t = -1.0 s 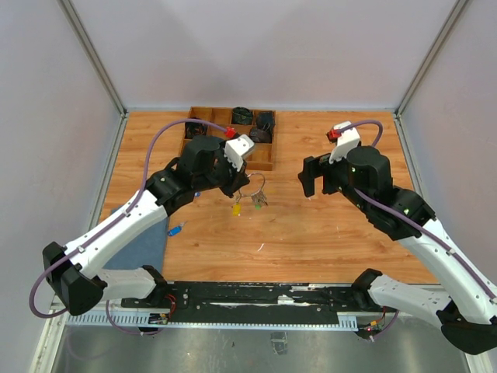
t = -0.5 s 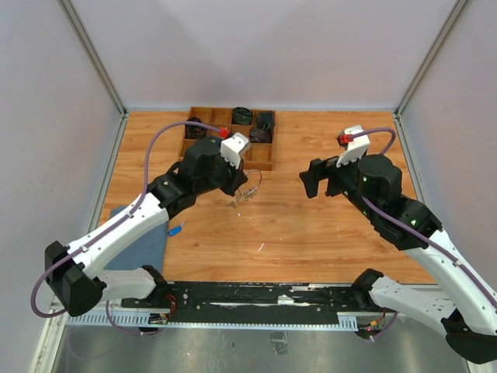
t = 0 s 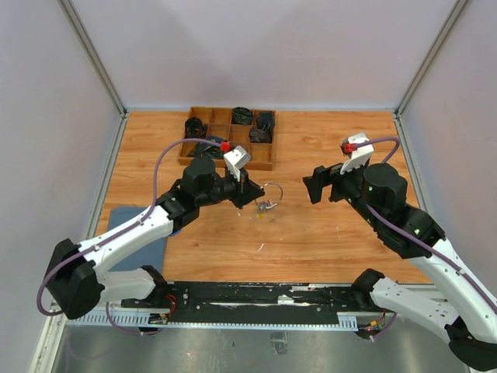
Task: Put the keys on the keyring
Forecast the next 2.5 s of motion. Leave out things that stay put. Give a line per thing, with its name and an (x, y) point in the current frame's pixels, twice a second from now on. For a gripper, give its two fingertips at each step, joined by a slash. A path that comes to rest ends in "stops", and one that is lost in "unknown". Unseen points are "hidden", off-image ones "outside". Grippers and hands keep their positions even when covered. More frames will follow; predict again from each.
metal keyring with tagged keys: (268, 200) (290, 226) (282, 219) (276, 213) stops
robot's left gripper: (264, 192)/(264, 193) (286, 215)/(286, 215) (269, 202)/(270, 202) (264, 186)/(268, 188) (211, 155)/(232, 156) (153, 155)/(178, 149)
robot's right gripper: (305, 177)/(336, 165) (311, 178)/(342, 168) (311, 181)/(342, 171) (312, 184)/(344, 176) (309, 187)/(340, 177) (331, 172)/(359, 173)

